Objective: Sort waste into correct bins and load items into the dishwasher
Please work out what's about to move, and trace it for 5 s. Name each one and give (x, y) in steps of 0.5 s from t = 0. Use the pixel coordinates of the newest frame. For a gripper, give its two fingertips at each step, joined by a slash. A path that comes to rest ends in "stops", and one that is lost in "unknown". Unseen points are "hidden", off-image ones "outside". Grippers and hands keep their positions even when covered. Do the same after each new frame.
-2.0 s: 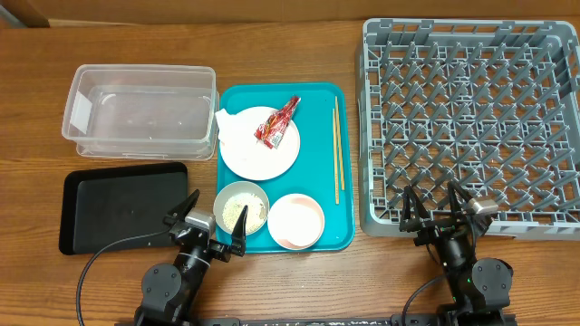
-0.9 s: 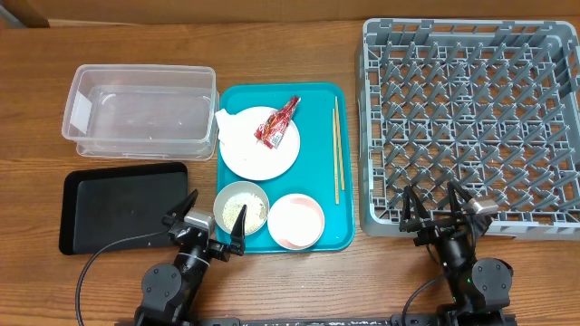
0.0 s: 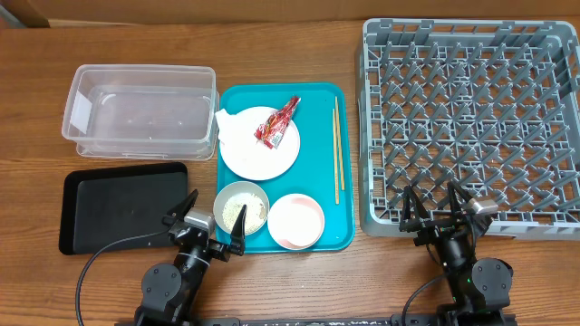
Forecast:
white cup: (302, 222) (302, 222) (302, 222) (302, 222) (302, 222) (302, 222) (302, 222) (303, 223) (304, 200) (307, 163) (318, 174)
robot's left gripper: (198, 192)/(244, 206) (198, 192)/(244, 206) (198, 192)/(244, 206) (198, 191)/(244, 206) (207, 181)/(254, 209) (211, 166)/(259, 193) (247, 172)/(285, 189) (279, 212)/(304, 222) (284, 208)/(284, 208) (286, 157)/(287, 157) (297, 169)/(297, 169)
robot's right gripper: (408, 187)/(449, 182) (408, 187)/(449, 182) (408, 187)/(449, 182) (408, 187)/(449, 182) (389, 203)/(422, 185) (399, 196)/(438, 186) (387, 190)/(424, 189) (386, 195)/(422, 194) (387, 196)/(421, 196) (371, 187)/(395, 170) (317, 199)/(326, 171)

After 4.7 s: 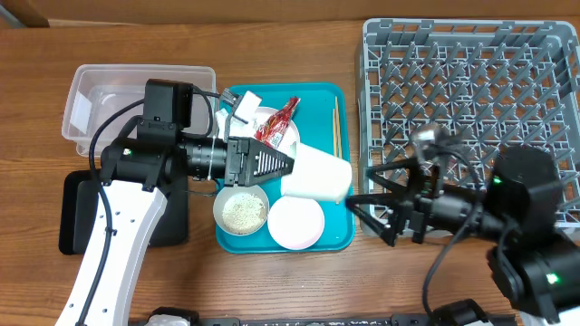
white cup: (316, 173) (320, 175) (369, 175) (391, 189) (393, 199) stops
robot's left gripper: (296, 165)/(296, 165) (297, 169)/(297, 169) (261, 172)/(287, 173) (253, 187)/(280, 191) (246, 192)/(277, 198) (261, 196)/(280, 196) (293, 206)/(317, 217) (304, 223)/(320, 235) (303, 231)/(314, 240) (263, 183)/(289, 185) (269, 197)/(271, 196)
robot's right gripper: (347, 201)/(366, 171) (318, 197)/(325, 173) (370, 190)/(395, 188) (392, 194)/(421, 203) (380, 172)/(425, 188) (391, 169)/(437, 187) (388, 172)/(435, 189) (387, 172)/(435, 189) stops

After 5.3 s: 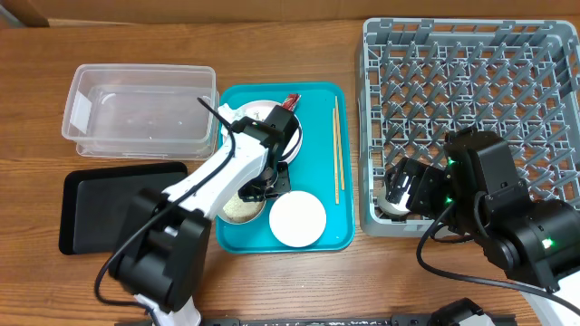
pink bowl: (297, 218) (297, 218) (297, 218) (297, 218) (297, 218) (297, 218) (297, 218) (297, 218) (314, 220) stops
grey bowl: (238, 197) (199, 186) (169, 179) (166, 175) (163, 171) (160, 168) (165, 173) (195, 189) (239, 205) stops
white rice: (240, 202) (200, 190) (152, 201) (152, 204) stops
robot's left gripper: (267, 198)/(268, 198) (225, 173)/(225, 173) (174, 164)/(174, 164) (161, 157)/(161, 157) (160, 157)/(160, 157) (158, 159)/(158, 159) (170, 167)/(170, 167) (228, 187)/(228, 187) (242, 205)/(267, 207) (256, 111)/(297, 121) (271, 120)/(293, 128)

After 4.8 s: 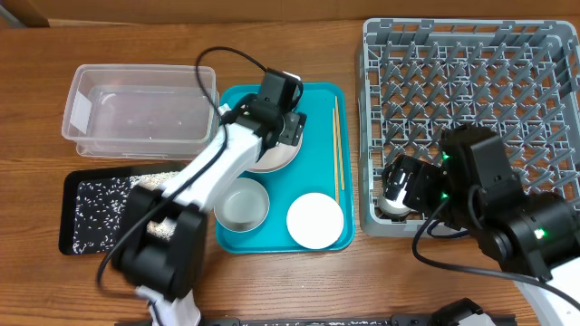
red wrapper: hidden (282, 126) (216, 122) (170, 117) (170, 117) (161, 121) (156, 124) hidden hidden hidden (156, 124)
white napkin: (239, 128) (239, 128) (239, 128) (239, 128) (239, 128) (189, 120) (159, 116) hidden hidden (158, 113) (158, 113)
robot's left gripper: (262, 112)/(294, 123) (280, 125)/(280, 125) (170, 96)/(184, 93) (217, 89)/(258, 94) (248, 133)/(251, 133) (193, 77)/(202, 76) (174, 102)/(203, 97) (168, 122)/(230, 127) (162, 117)/(226, 122) (162, 123)/(224, 135) (157, 179)/(213, 187)

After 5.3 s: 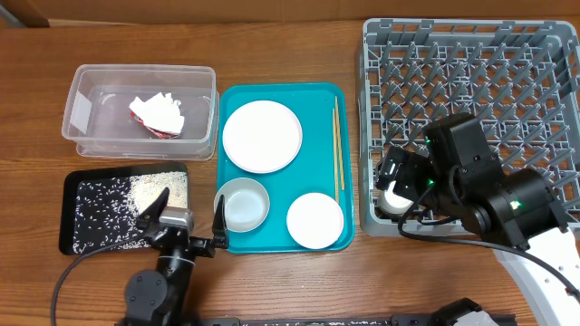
pink bowl: (314, 220) (314, 220) (314, 220) (314, 220) (314, 220) (312, 220) (306, 214) (333, 179) (448, 130) (508, 109) (484, 122)
robot's right gripper: (380, 170)/(427, 186) (380, 170)/(427, 186) (379, 168)/(426, 185) (352, 158)/(391, 166) (305, 206)/(339, 199) (315, 203)/(339, 194) (330, 215)/(330, 215) (357, 161)/(357, 161) (482, 115)/(482, 115) (515, 134)/(515, 134) (498, 138)/(498, 138)

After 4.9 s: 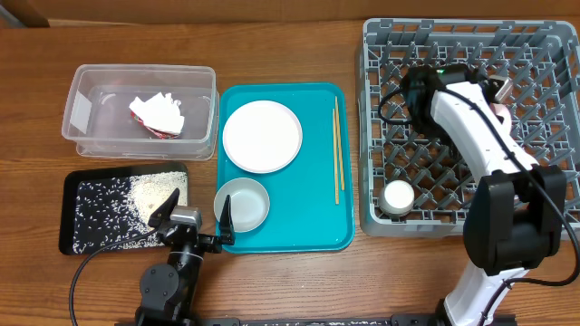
pink bowl: (491, 123) (457, 119) (493, 123) (469, 117) (460, 123) (442, 134) (434, 141) (429, 145) stops
grey bowl: (241, 205) (241, 205) (241, 205) (241, 205) (241, 205) (241, 205) (241, 205) (252, 203) (297, 195) (466, 158) (573, 143)
robot's right gripper: (503, 139)/(503, 139) (472, 134)/(472, 134) (507, 138)/(507, 138) (479, 134)/(479, 134) (476, 140)/(476, 140) (430, 150)/(451, 153) (302, 162)/(329, 161) (268, 207)/(290, 203) (314, 177)/(315, 177) (493, 120)/(493, 120) (561, 155)/(561, 156)

